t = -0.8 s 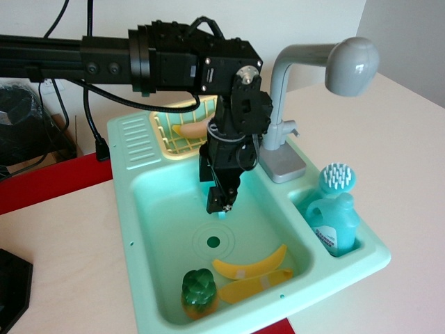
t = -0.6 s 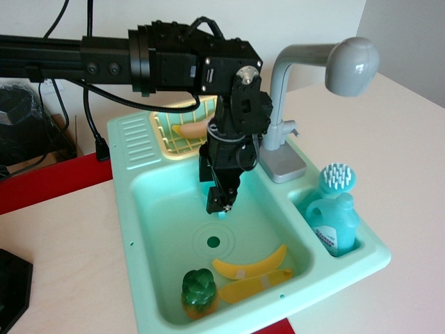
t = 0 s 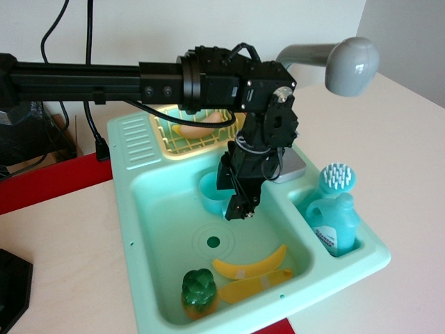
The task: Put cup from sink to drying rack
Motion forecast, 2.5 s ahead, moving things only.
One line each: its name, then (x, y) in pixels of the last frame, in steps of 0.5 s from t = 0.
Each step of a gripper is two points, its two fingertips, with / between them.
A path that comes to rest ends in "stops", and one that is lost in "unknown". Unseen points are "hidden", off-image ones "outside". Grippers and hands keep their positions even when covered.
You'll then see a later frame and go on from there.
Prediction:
teal plastic cup: (217, 193) (225, 191) (220, 190) (217, 173) (202, 81) (196, 95)
black robot gripper: (228, 219)/(220, 189) (231, 215)/(225, 196) (222, 213)/(219, 200) (217, 198)/(216, 190) (209, 105)/(208, 99) (200, 114)/(200, 109)

